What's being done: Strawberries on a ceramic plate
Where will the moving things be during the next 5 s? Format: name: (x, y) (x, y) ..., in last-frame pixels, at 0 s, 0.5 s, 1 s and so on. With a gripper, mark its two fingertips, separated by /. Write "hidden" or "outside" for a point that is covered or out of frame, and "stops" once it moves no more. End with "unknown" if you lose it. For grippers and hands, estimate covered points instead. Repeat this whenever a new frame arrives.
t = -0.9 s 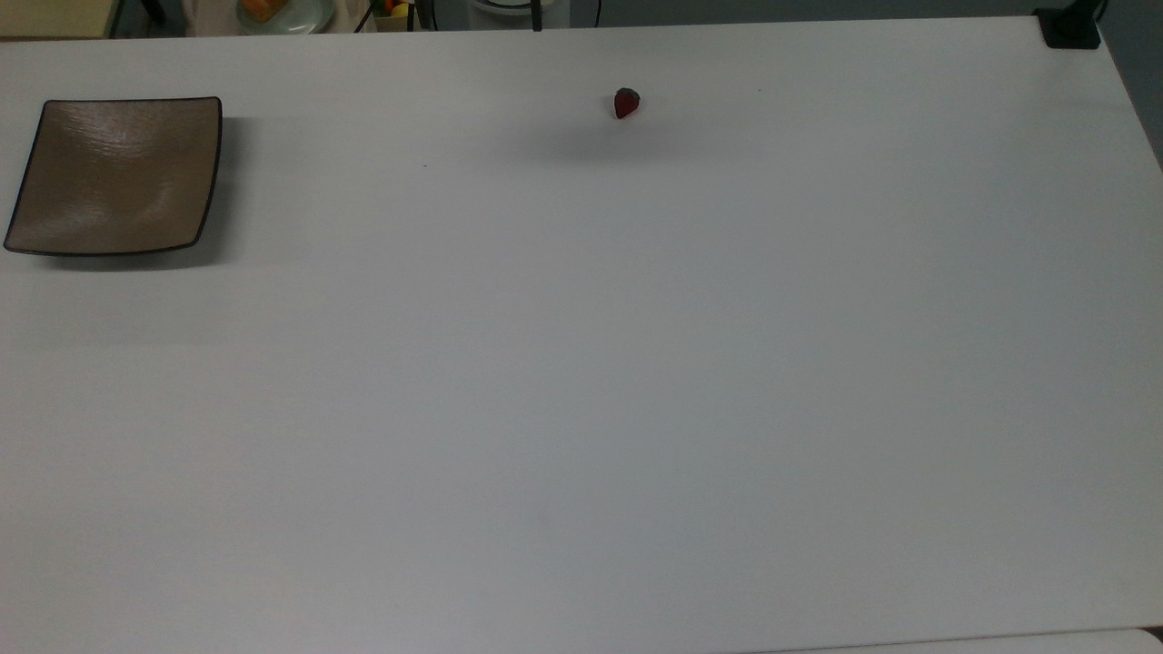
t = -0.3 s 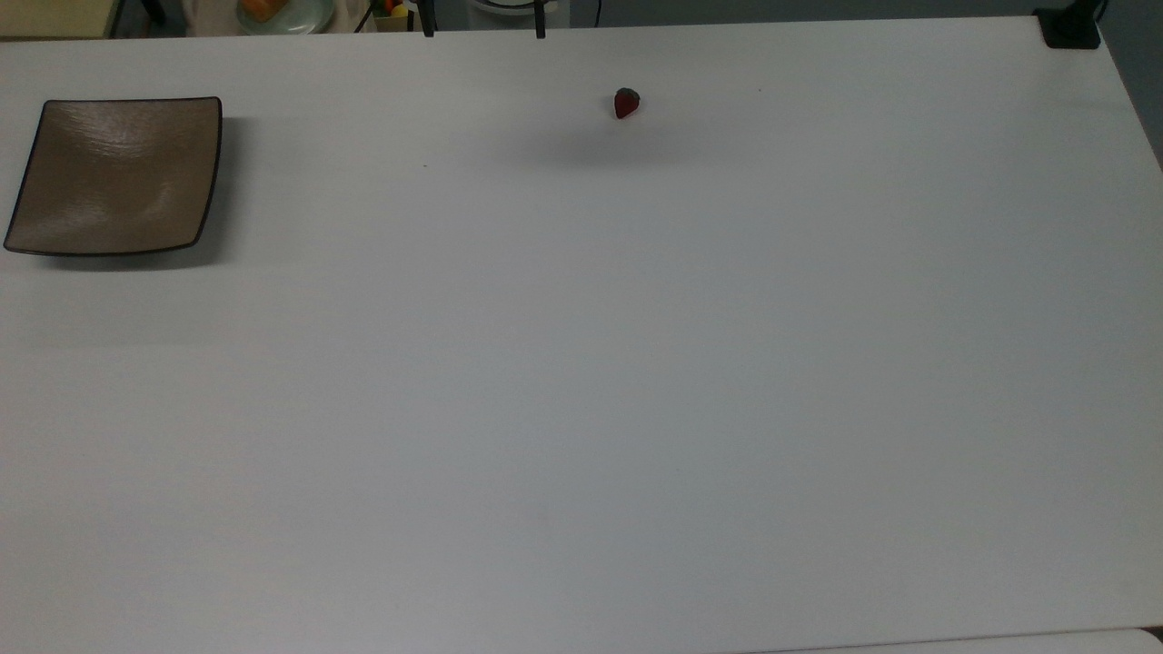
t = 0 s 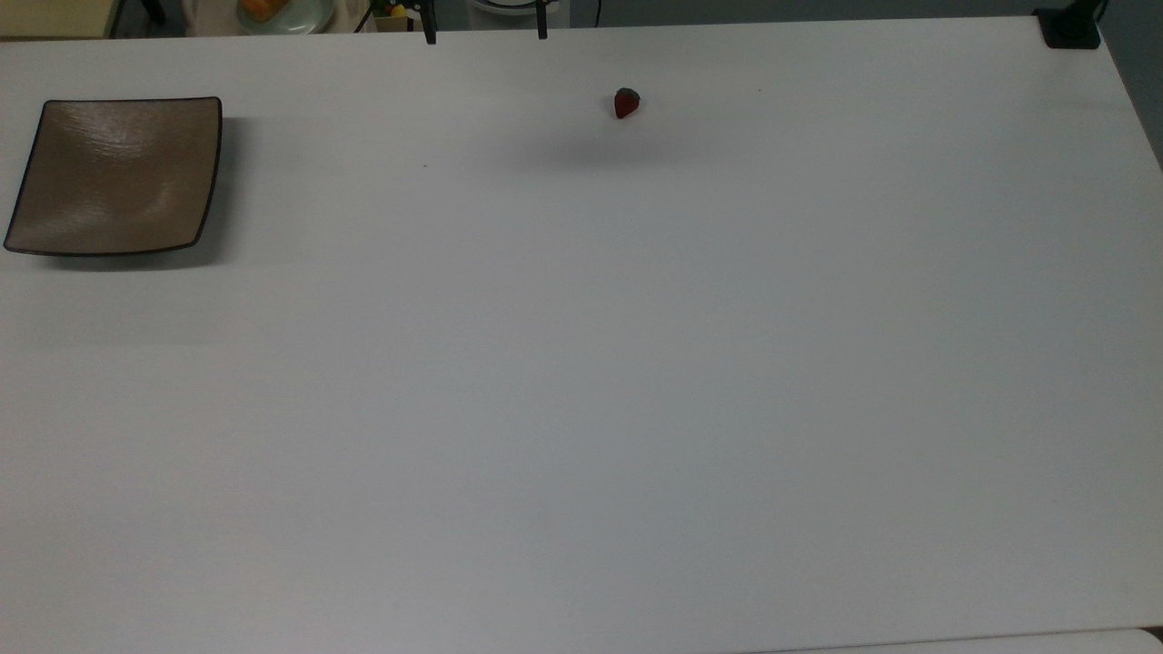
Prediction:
red strawberry: (627, 104) (627, 104) (627, 104) (627, 104) (627, 104) (627, 104) (627, 104) (627, 104) (624, 107) (626, 106) (619, 76)
gripper: (438, 45)/(537, 41) (449, 68)/(539, 41) (526, 74)/(604, 39) (584, 55)/(652, 19) (588, 70)/(649, 34) (580, 91)/(638, 58) (579, 103)/(636, 71) (594, 102)/(633, 77) (605, 104)/(625, 92) (609, 104)/(627, 92) (598, 75)/(620, 64)

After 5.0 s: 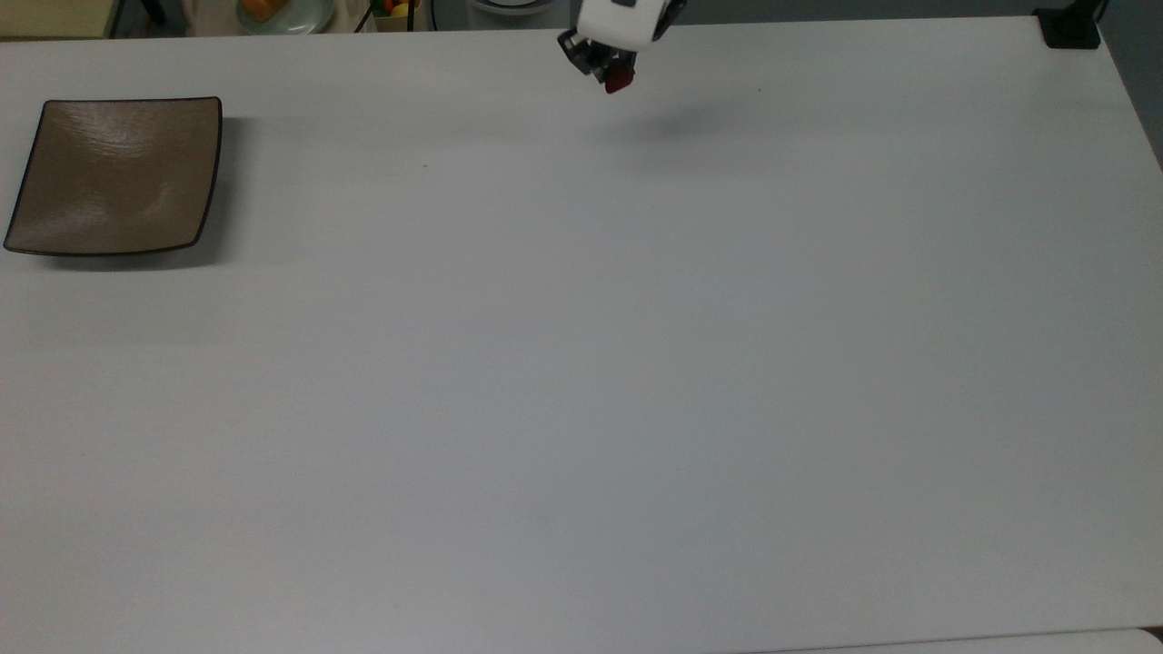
red strawberry: (620, 76) (543, 38) (419, 31) (269, 67) (185, 144) (151, 167) (120, 176) (111, 185) stops
gripper: (598, 75)/(620, 64) (525, 45)/(553, 35) (406, 40)/(435, 30) (255, 78)/(284, 69) (176, 145)/(204, 139) (142, 165)/(169, 161) (110, 172)/(137, 169) (64, 163)/(139, 157) (66, 88)/(164, 88) (198, 1)/(300, 5) (394, 32)/(496, 28)

